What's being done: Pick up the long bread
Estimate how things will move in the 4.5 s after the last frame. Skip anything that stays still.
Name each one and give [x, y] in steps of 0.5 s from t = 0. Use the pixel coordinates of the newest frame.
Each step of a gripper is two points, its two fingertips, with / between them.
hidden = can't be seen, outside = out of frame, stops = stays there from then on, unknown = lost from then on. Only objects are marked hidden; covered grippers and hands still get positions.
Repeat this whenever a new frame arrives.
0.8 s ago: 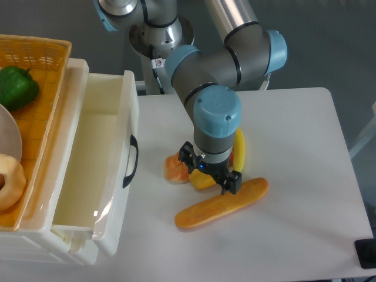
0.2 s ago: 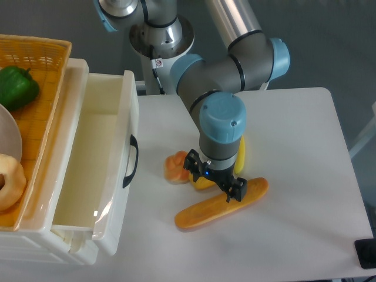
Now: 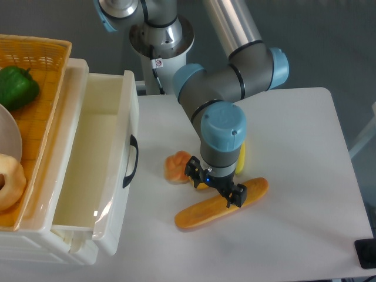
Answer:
long bread: [222, 203] [222, 203] [222, 203] [222, 203] [222, 203] [222, 203] [221, 203] [221, 204] [221, 200] [221, 195]
gripper: [228, 203]/[198, 185] [231, 218]/[202, 200] [227, 220]/[200, 202] [223, 221]/[203, 196] [228, 217]/[210, 192] [230, 217]/[211, 192] [229, 216]/[211, 193] [222, 209]/[216, 201] [220, 204]/[220, 204] [219, 189]/[219, 189]

